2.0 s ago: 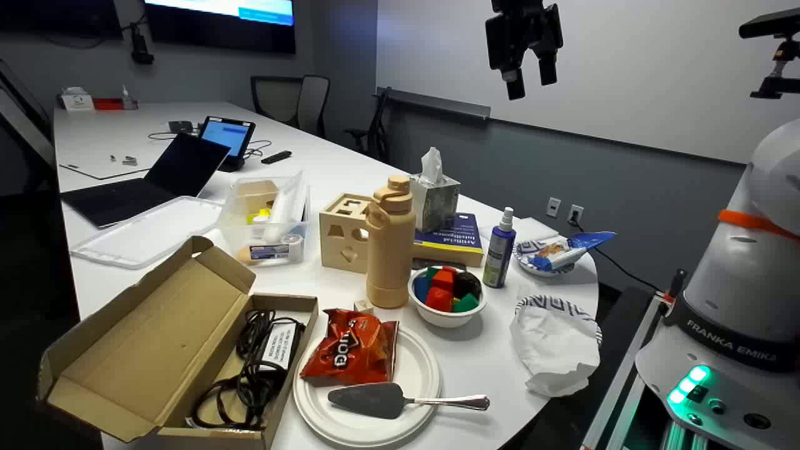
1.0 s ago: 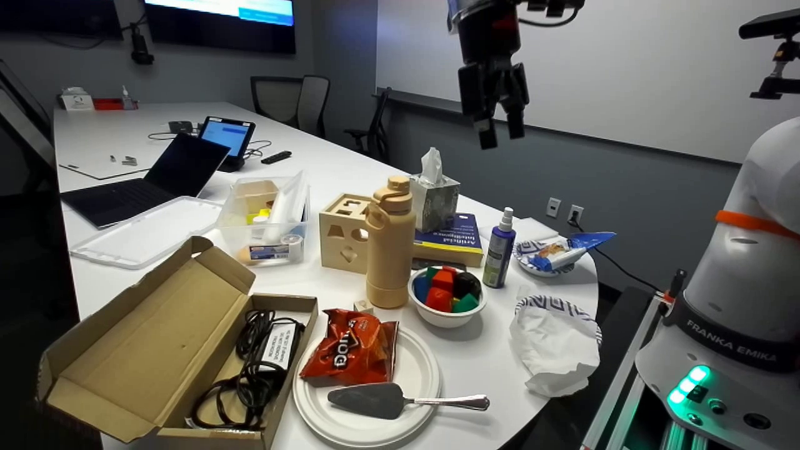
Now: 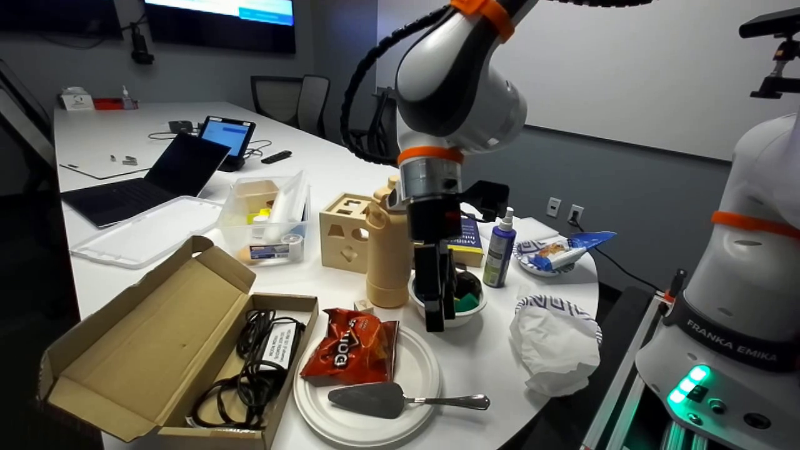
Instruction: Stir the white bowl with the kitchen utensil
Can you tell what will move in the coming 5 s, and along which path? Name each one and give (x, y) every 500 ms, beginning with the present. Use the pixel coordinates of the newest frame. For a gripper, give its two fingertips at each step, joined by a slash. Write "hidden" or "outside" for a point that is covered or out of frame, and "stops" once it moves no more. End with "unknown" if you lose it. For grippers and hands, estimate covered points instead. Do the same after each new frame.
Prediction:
metal cake server: (400, 400) (400, 400) (400, 400) (400, 400) (400, 400) (400, 400) (401, 401) (402, 402) (400, 402) (409, 400) (429, 357)
gripper: (449, 320)/(439, 332) (466, 349)/(460, 358) (469, 376)/(461, 394) (468, 388)/(456, 407) (471, 401)/(462, 419) (470, 406)/(465, 422) (479, 412)/(476, 428) (479, 423)/(477, 433) (477, 428)/(477, 428) (482, 422)/(482, 422) (510, 371)/(510, 372)

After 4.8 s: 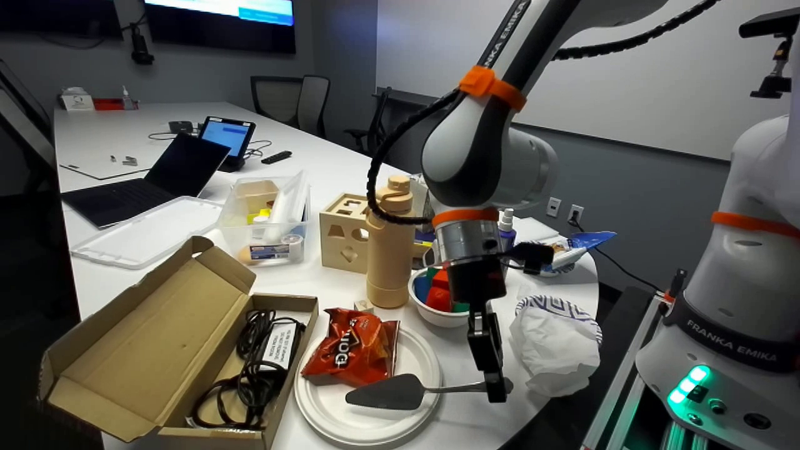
metal cake server: (420, 391) (443, 306) (472, 265) (467, 265) (461, 265) (457, 265) (473, 263) (485, 262) (486, 264) (478, 264) (468, 263)
gripper: (499, 401)/(499, 402) (520, 305)/(520, 306) (537, 254)/(536, 255) (544, 253)/(543, 254) (536, 258)/(535, 259) (506, 254)/(505, 255) (519, 239)/(518, 240) (549, 235)/(548, 236) (535, 247)/(535, 249) (525, 252)/(524, 253) (510, 249)/(509, 250)

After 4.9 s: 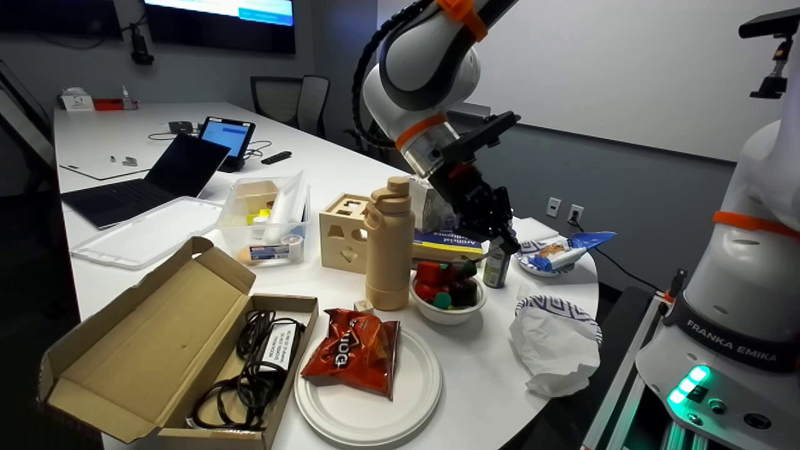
metal cake server: (470, 265) (458, 247) (472, 257) (471, 264) (469, 265) (473, 265) (479, 264) (486, 263) (499, 260) (490, 262) (483, 253)
white bowl of coloured blocks: (448, 294) (449, 290) (450, 290) (449, 289) (449, 289) (452, 290) (457, 293) (463, 294) (469, 291) (464, 292) (459, 292)
gripper: (515, 250)/(514, 251) (504, 238)/(503, 239) (528, 242)/(527, 243) (517, 257)/(516, 258) (514, 258)/(513, 260) (539, 245)/(538, 246) (538, 249)/(537, 250) (533, 248)/(532, 249) (548, 243)/(547, 244) (542, 247)/(541, 248) (526, 244)/(525, 245)

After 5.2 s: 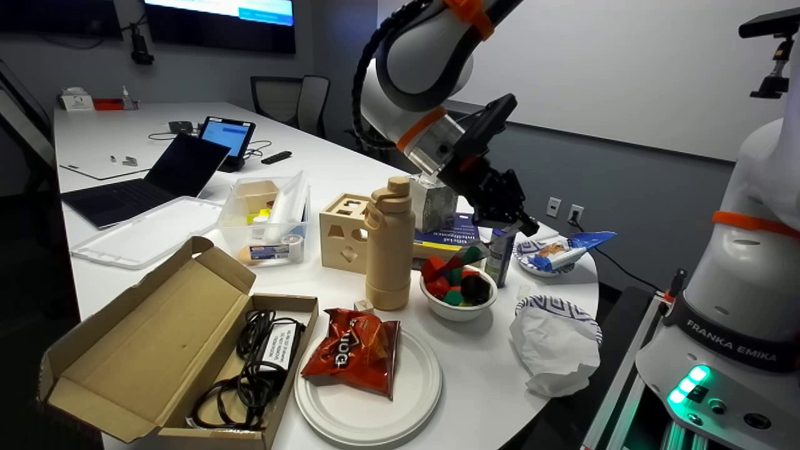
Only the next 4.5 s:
metal cake server: (481, 246) (489, 237) (463, 275) (433, 317) (407, 354) (399, 358) (392, 363) (391, 373) (392, 385) (392, 397)
red Doritos bag: (354, 352) (354, 352) (346, 352) (338, 352) stops
gripper: (534, 230)/(533, 232) (551, 214)/(551, 215) (539, 285)/(539, 285) (487, 346)/(486, 347) (485, 357)/(484, 358) (492, 361)/(492, 361) (476, 365)/(476, 366) (456, 368)/(455, 373) (445, 357)/(437, 372) (446, 341)/(429, 361)

